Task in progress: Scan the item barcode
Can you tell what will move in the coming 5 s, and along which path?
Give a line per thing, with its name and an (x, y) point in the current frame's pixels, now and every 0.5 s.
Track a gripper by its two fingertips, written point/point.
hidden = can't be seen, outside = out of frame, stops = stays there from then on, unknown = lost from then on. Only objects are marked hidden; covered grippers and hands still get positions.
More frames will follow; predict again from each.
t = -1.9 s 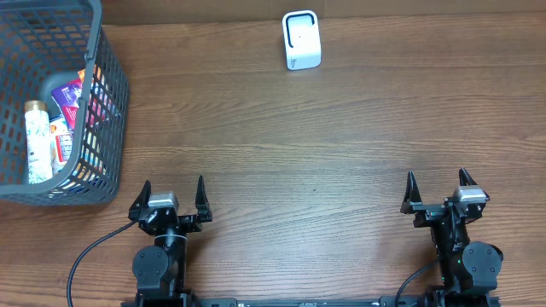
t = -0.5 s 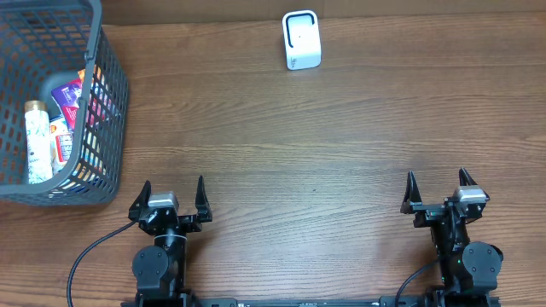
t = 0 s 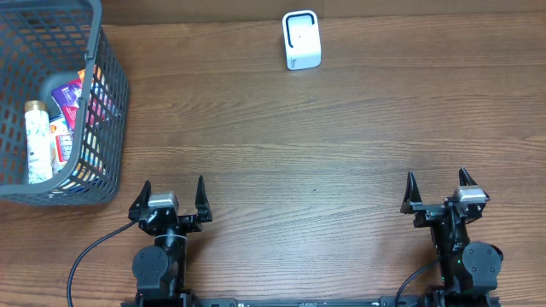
robot's left gripper: (151, 182)/(196, 178) (151, 182)/(196, 178) (151, 182)/(196, 178) (151, 182)/(196, 178) (151, 182)/(196, 178) (151, 182)/(196, 178) (151, 182)/(196, 178) (151, 182)/(196, 178) (151, 182)/(196, 178) (164, 179)/(207, 178) (179, 167)/(215, 177)

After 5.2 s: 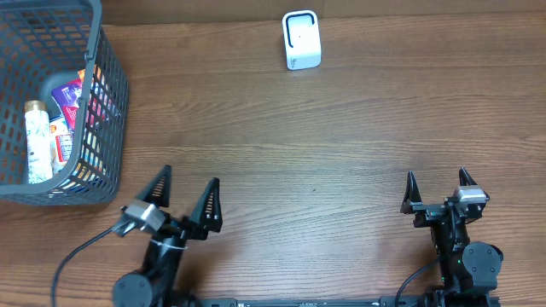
small orange packet: (94, 84) (94, 84) hidden (94, 84) (94, 84) (94, 84) (94, 84) (94, 84) (95, 83) (103, 78) (106, 78)
robot's left gripper: (168, 165)/(210, 175) (151, 122)/(204, 130) (63, 61)/(122, 46) outside outside outside/(34, 121) (20, 168)/(57, 139) (42, 177)/(78, 150) (59, 184)/(90, 161) (76, 173)/(76, 172) (78, 177)/(78, 177)

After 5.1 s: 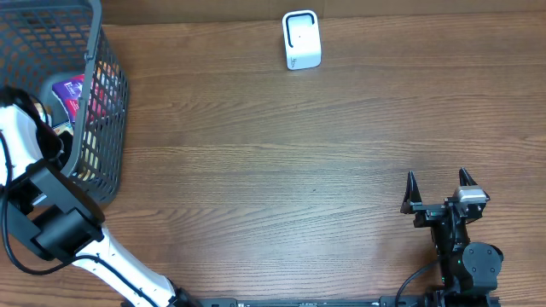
cream snack bag with blue edges: (73, 147) (72, 144) (78, 148) (77, 148) (72, 144) (65, 138) (29, 91) (40, 46) (192, 43) (265, 98) (300, 147)
pink and purple packet: (80, 97) (80, 98) (80, 99) (80, 99) (80, 97) (78, 94) (63, 82) (63, 94) stops
small orange packet: (107, 78) (107, 76) (107, 77) (107, 77) (106, 76) (106, 76) (104, 74) (108, 90) hidden hidden (108, 90)
robot's left gripper: (73, 173)/(74, 173) (28, 115)/(28, 115) (32, 161)/(68, 130) (60, 185)/(93, 157) (81, 174)/(85, 170) (66, 164)/(66, 164) (11, 119)/(11, 119) (22, 57)/(22, 57) (193, 58)/(193, 58) (272, 131)/(272, 131) (258, 140)/(288, 141)

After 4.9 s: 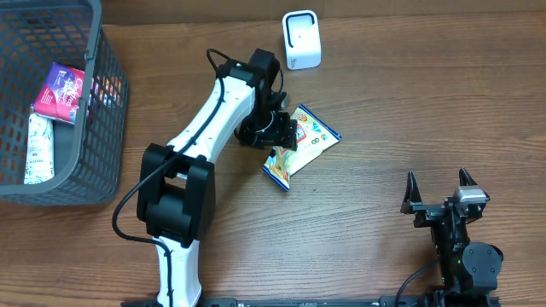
robot's left gripper: (262, 146)/(291, 147) (214, 62)/(250, 60) (27, 58)/(67, 20) outside (31, 121)/(52, 86) (44, 122)/(66, 91) (46, 123)/(66, 98) (50, 107)/(50, 107) (26, 99)/(26, 99) (48, 147)/(48, 147) (23, 179)/(24, 179)

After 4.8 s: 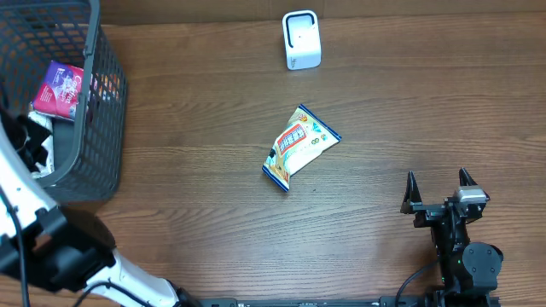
pink and purple packet: (61, 90) (64, 96) (66, 99) (67, 101) stops
grey plastic basket: (51, 97) (55, 103) (57, 106) stops
white tube with gold cap: (40, 141) (41, 149) (41, 152) (42, 155) stops
small orange packet: (106, 87) (110, 93) (113, 97) (116, 99) stops
robot's left gripper: (39, 171)/(39, 170) (28, 189)/(28, 189) (52, 193)/(52, 193) (74, 175)/(74, 175) (79, 168)/(79, 168) (81, 165)/(81, 165) (27, 146)/(42, 112) (0, 119)/(18, 74) (49, 116)/(69, 79) (55, 132)/(77, 98) (75, 123)/(82, 112)

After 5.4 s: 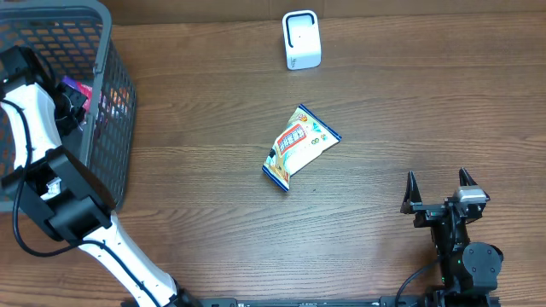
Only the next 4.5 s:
pink and purple packet: (71, 103) (35, 68) (100, 82) (191, 107) (238, 138) (243, 148) (245, 153) stops
robot's left gripper: (78, 118)/(78, 117) (23, 83)/(23, 83) (113, 74)/(113, 74) (207, 112)/(207, 112) (224, 138)/(225, 138) (236, 154)/(251, 152) (221, 97)/(266, 93) (4, 101)/(54, 59) outside (27, 120)/(60, 92)

